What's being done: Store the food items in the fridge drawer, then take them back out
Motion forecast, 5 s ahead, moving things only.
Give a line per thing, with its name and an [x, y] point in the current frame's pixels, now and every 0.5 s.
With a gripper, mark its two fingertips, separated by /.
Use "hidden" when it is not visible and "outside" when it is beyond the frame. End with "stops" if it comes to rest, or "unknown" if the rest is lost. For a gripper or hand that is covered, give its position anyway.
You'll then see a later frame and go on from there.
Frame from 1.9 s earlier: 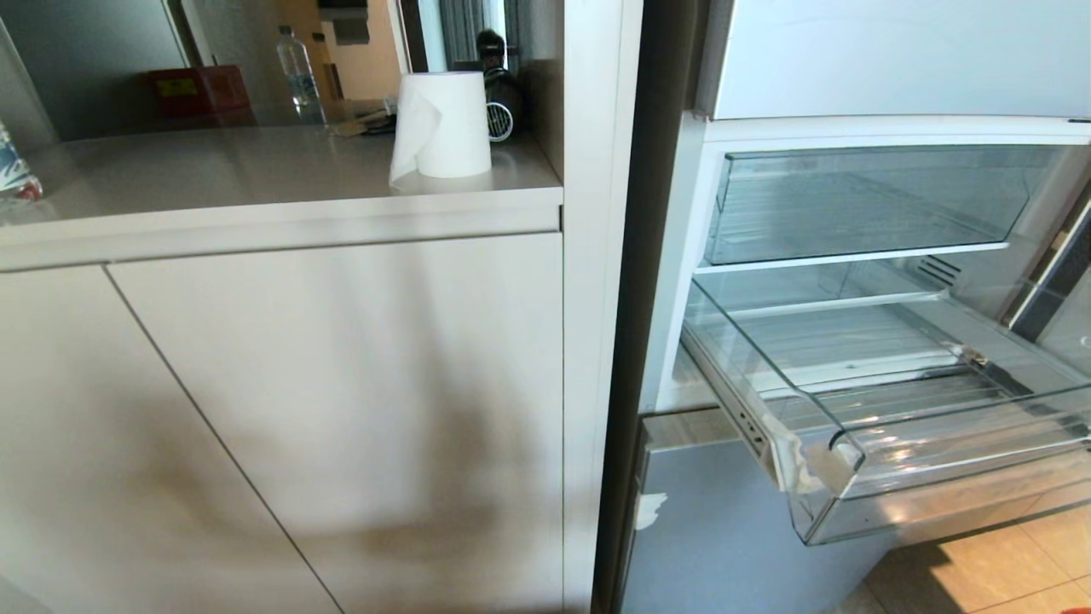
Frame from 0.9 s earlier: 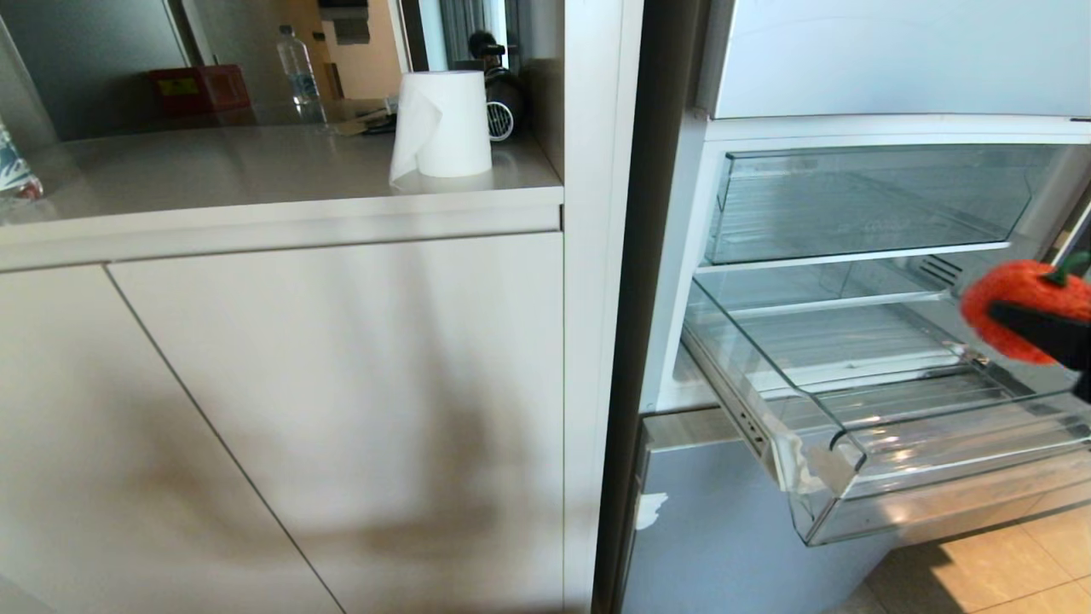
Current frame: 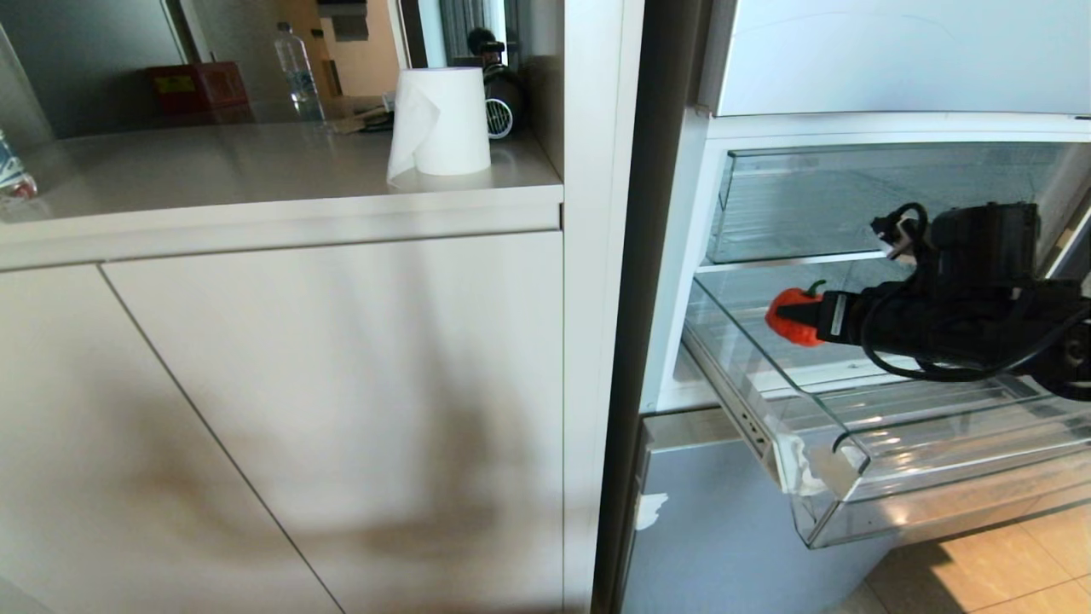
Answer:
orange toy pumpkin: [798, 316] [784, 336] [779, 348] [778, 355] [777, 362] [777, 363] [767, 361] [727, 354] [660, 346] [519, 343] [388, 362]
clear plastic fridge drawer: [921, 389] [921, 389] [921, 389] [921, 389] [921, 389] [921, 389] [908, 386] [862, 374] [781, 360] [607, 345] [455, 351]
fridge door with gray seal: [1070, 307] [1070, 307] [1070, 307] [1070, 307] [1070, 307] [1070, 307] [1068, 304] [1056, 291] [1023, 279] [920, 269] [790, 249]
robot's right gripper: [781, 309]/[824, 316] [762, 334]/[804, 339] [759, 329]/[817, 336] [823, 316]/[874, 321] [1065, 394]/[1067, 394] outside outside stops

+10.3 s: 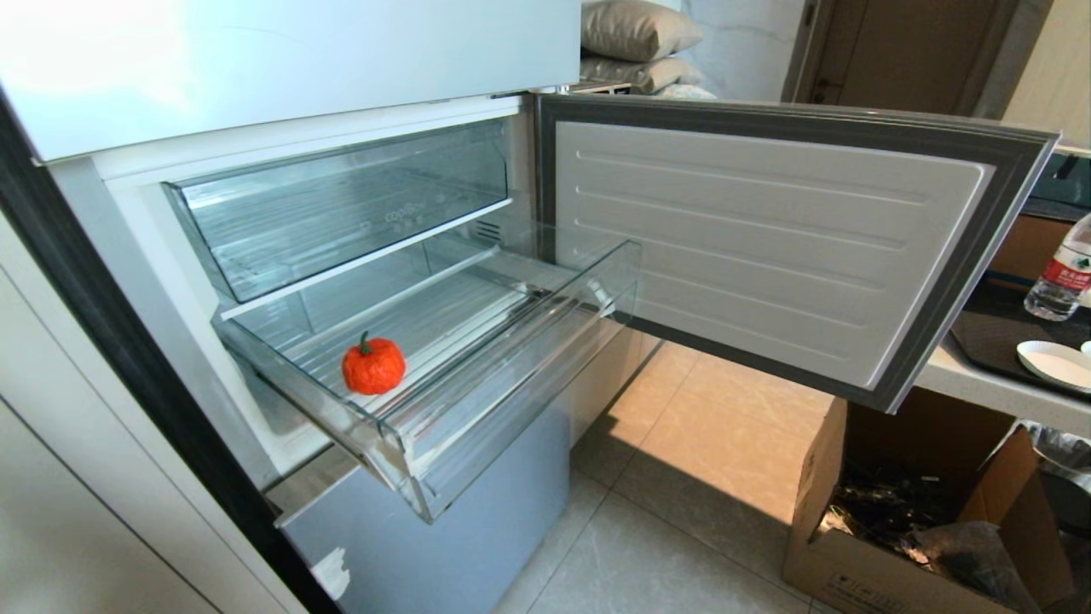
orange toy pumpkin: [373, 365] [373, 365] [373, 365] [373, 365] [396, 362] [480, 350] [564, 342] [645, 347] [704, 350] stops
red apple: hidden [1048, 571] hidden hidden hidden hidden hidden hidden hidden [1047, 422] [932, 276]
clear plastic fridge drawer: [440, 353] [440, 353] [440, 353] [440, 353] [465, 352] [562, 349] [659, 349] [761, 361] [835, 370] stops
fridge door with gray seal: [774, 247] [774, 247] [774, 247] [774, 247] [796, 251] [880, 263] [956, 274] [1012, 279] [1053, 283] stops
robot's right gripper: outside [1012, 552]/[1084, 544] outside outside outside outside outside outside outside [1048, 374]/outside [893, 264]/[957, 268]

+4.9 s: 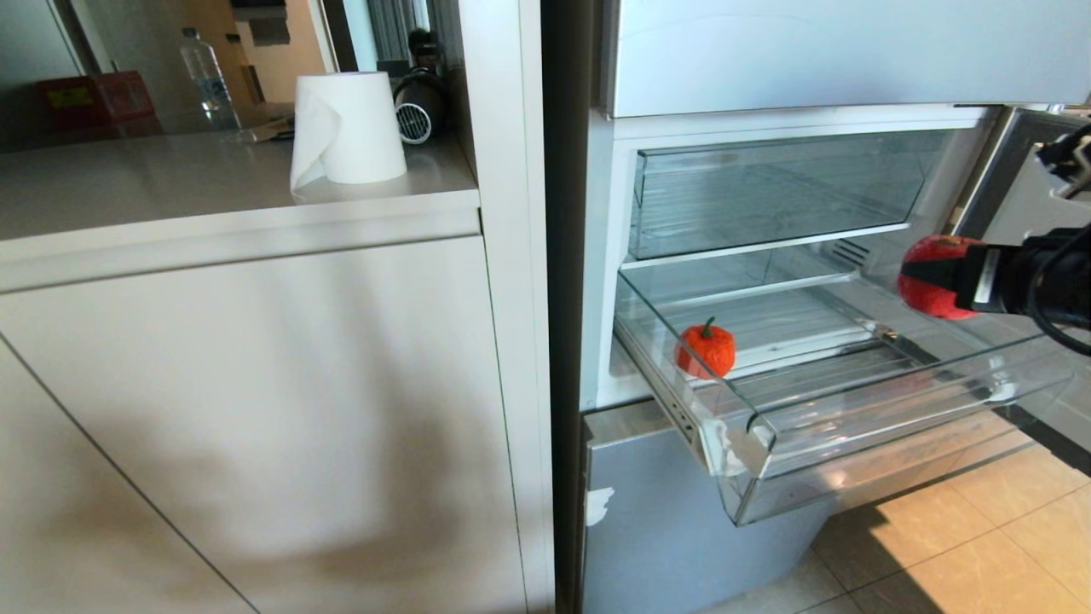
red apple: [944, 276] [855, 276] [823, 293] [817, 301] [811, 309] stops
robot's right gripper: [909, 265]/[975, 270] [825, 266]/[877, 269] [799, 285]/[846, 287] [782, 301]/[827, 302] [776, 305]/[832, 306] [782, 294]/[849, 295] [796, 282]/[871, 283] [863, 271]/[909, 271] [999, 372]/[1002, 372] [1051, 440]/[1054, 440] [948, 434]/[950, 434]

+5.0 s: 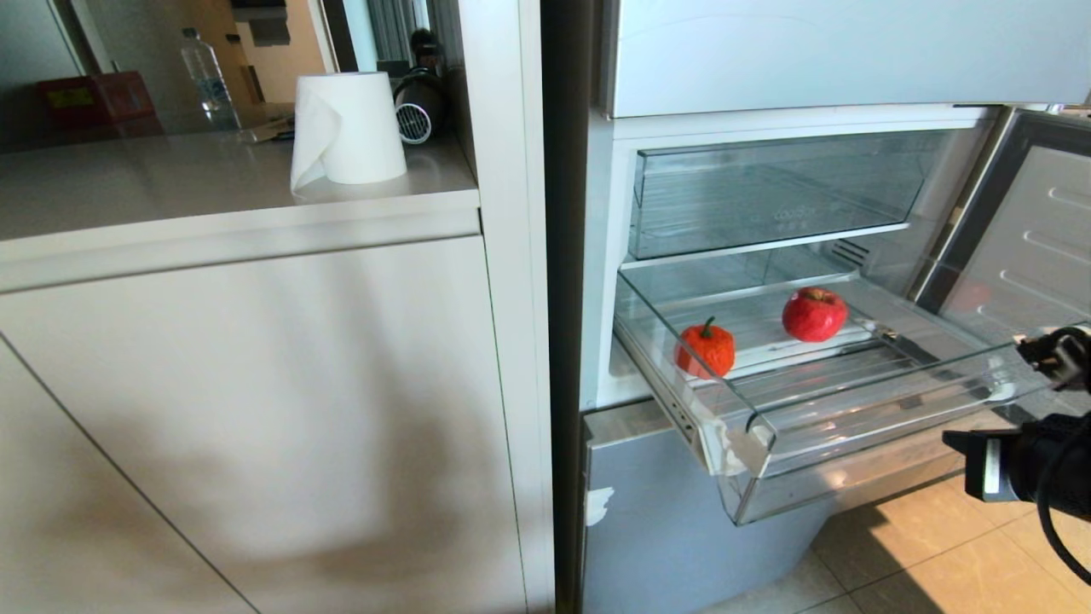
orange toy pumpkin: [704, 350] [672, 317] [639, 285] [631, 280] [631, 280] [631, 280] [631, 280] [631, 280] [570, 283] [478, 288] [387, 293]
red apple: [815, 314] [771, 285] [726, 256] [713, 249] [713, 249] [713, 249] [713, 249] [713, 249] [651, 249] [559, 249] [467, 249]
clear plastic fridge drawer: [835, 370] [796, 334] [757, 298] [744, 287] [743, 287] [743, 287] [743, 287] [743, 287] [675, 286] [573, 285] [471, 285]
fridge door with gray seal: [1053, 283] [1053, 283] [1053, 283] [1053, 283] [1053, 283] [1053, 283] [1053, 283] [1053, 283] [1009, 278] [942, 270] [875, 263]
robot's right gripper: [948, 434]/[950, 434] [869, 382]/[871, 382] [793, 343]/[795, 343] [779, 335]/[780, 336] [784, 330]/[786, 330] [929, 391]/[931, 392] outside outside stops

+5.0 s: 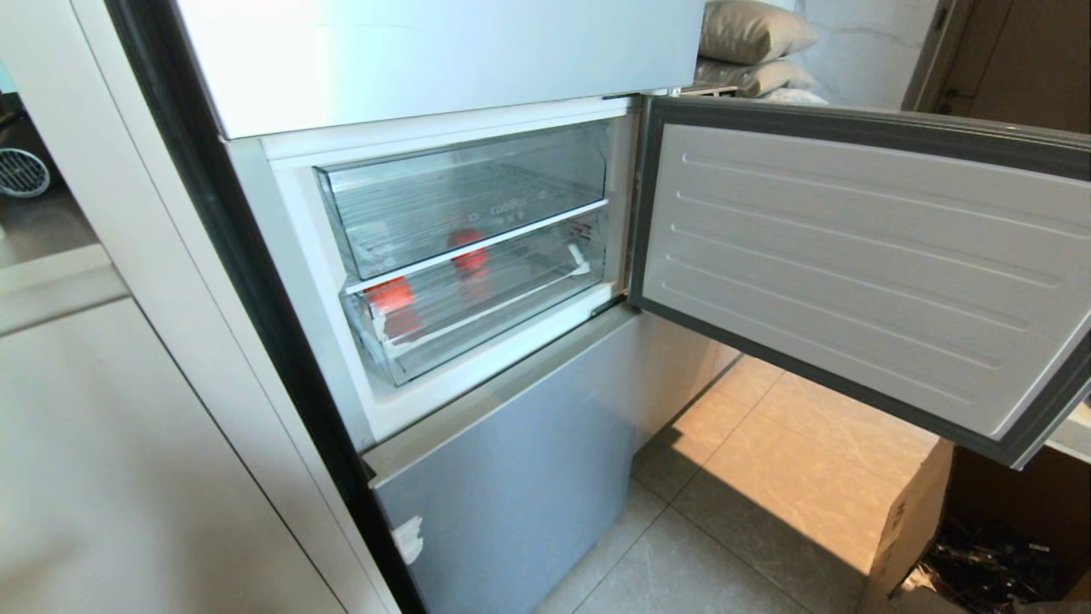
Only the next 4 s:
fridge door with gray seal: [875, 263] [875, 263] [875, 263] [875, 263] [875, 263] [875, 263] [873, 273] [853, 300] [780, 330]

